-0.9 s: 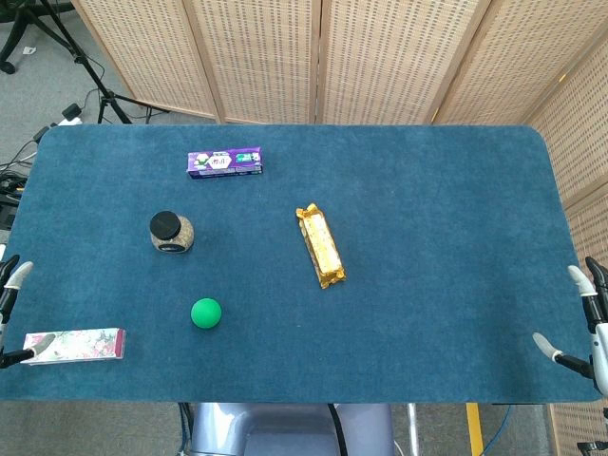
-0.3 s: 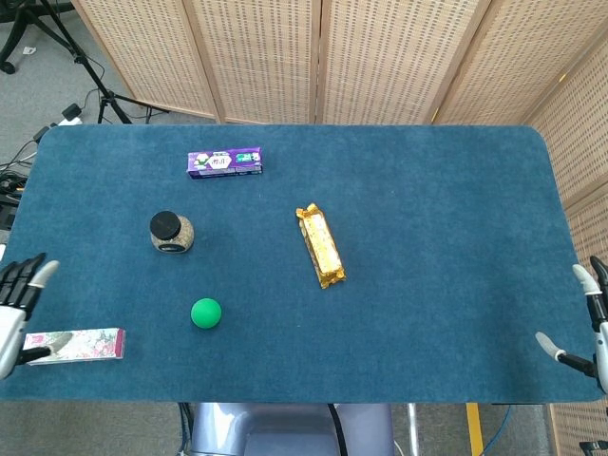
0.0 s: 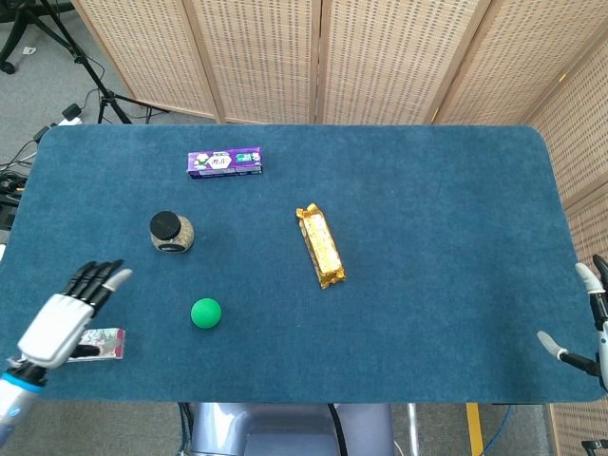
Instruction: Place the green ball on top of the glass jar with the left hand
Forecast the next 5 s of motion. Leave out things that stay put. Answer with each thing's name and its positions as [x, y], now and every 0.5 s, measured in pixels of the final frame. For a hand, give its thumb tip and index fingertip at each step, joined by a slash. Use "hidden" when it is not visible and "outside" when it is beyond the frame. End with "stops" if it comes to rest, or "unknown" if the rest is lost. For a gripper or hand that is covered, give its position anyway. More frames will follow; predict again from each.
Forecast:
green ball: [206, 313] [206, 313] [206, 313] [207, 310] [203, 295] [183, 247] [162, 228] [154, 218] [158, 220] stops
left robot hand: [116, 346]/[130, 272] [181, 341]/[205, 278] [203, 334]/[224, 281] [202, 327]/[219, 290] [199, 312]/[212, 282] [182, 266]/[190, 232] [163, 246]/[167, 212] [155, 236]/[157, 202] [159, 237]/[161, 204] [162, 238]/[164, 205] [163, 240]/[162, 202]

